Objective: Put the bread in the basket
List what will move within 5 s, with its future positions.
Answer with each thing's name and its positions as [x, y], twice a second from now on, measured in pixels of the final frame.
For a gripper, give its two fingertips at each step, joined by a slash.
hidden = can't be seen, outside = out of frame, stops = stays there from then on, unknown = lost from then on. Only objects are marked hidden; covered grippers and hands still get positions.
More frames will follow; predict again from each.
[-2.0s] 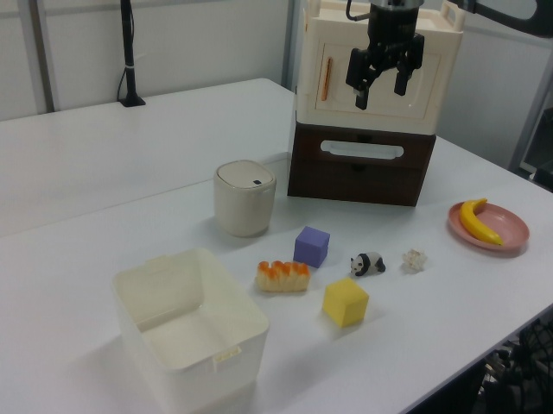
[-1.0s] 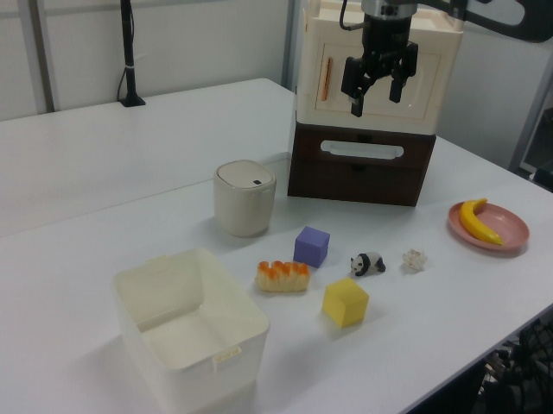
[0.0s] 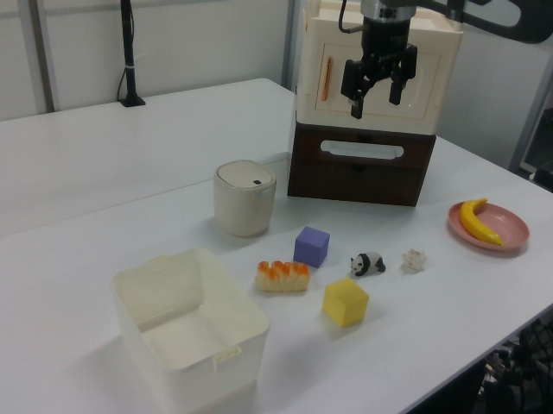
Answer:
gripper: [394, 104]/[358, 117] [393, 104]/[358, 117] [391, 108]/[356, 121] [389, 110]/[357, 125] [386, 118]/[355, 134] [370, 156]/[342, 174] [341, 201]/[322, 229] [327, 209]/[331, 239] [312, 223]/[319, 254] [281, 247]/[288, 279] [278, 246]/[281, 277]

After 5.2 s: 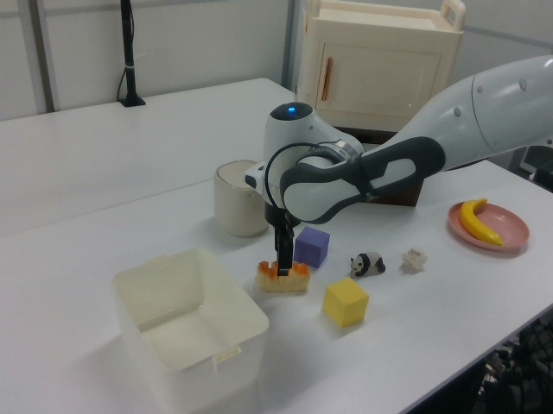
toy bread with orange top: [283, 277] [283, 277] [283, 278] [284, 276] [285, 229] [270, 211] [246, 228] [222, 275] [218, 323] [211, 358] [208, 364]
gripper: [280, 245]/[282, 274] [282, 256]/[285, 285] [283, 265]/[285, 289] [284, 276]/[285, 284] [286, 234]/[285, 238] [275, 192]/[274, 196] [251, 216]/[249, 220] [217, 285]/[216, 291] [219, 284]/[215, 302] [220, 266]/[212, 304] [249, 223]/[234, 253]

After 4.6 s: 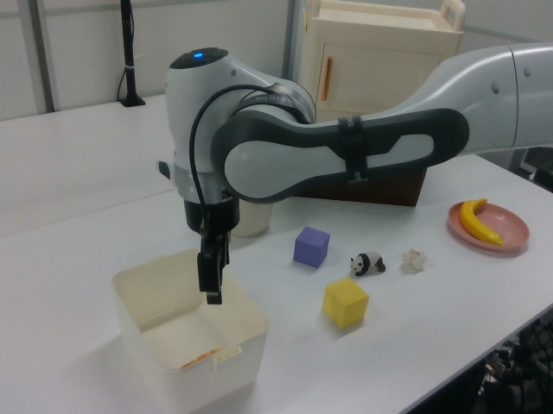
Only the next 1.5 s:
gripper: [221, 265]/[213, 302] [266, 201]/[249, 227] [339, 140]/[312, 158] [374, 129]/[344, 144]

